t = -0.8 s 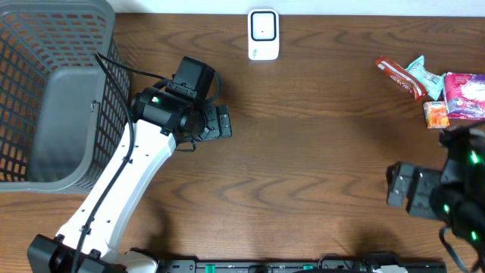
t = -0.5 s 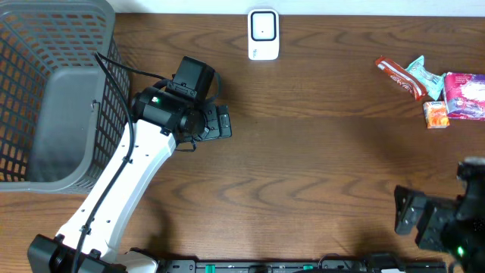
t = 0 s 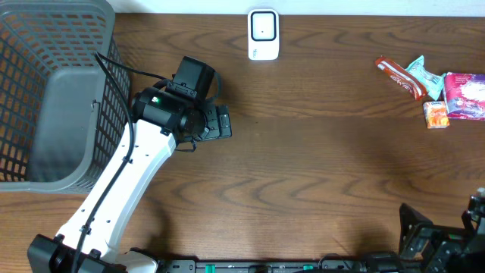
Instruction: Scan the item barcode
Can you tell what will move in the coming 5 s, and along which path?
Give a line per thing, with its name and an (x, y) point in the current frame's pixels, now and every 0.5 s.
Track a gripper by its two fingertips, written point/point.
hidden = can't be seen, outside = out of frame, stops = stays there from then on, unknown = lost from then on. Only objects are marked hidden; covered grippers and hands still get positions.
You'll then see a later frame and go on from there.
robot's left gripper: (185, 132)/(224, 126) (185, 132)/(224, 126) (185, 132)/(224, 127) (185, 132)/(224, 126) (185, 132)/(224, 127) (185, 132)/(224, 127) (185, 132)/(224, 126) (185, 132)/(224, 126) (184, 133)/(223, 129) (172, 149)/(208, 152) (163, 161)/(197, 171)
robot's right gripper: (404, 202)/(462, 210) (378, 178)/(431, 176) (353, 165)/(397, 160) (340, 156)/(382, 148) (341, 156)/(382, 152) (345, 156)/(386, 153) stops

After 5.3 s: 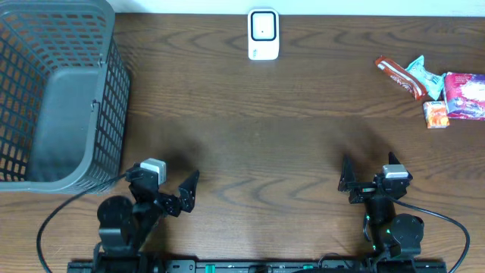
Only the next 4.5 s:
robot's left gripper: (163, 161)/(197, 172) (149, 152)/(186, 160) (139, 154)/(176, 157) (135, 153)/(175, 157) stops

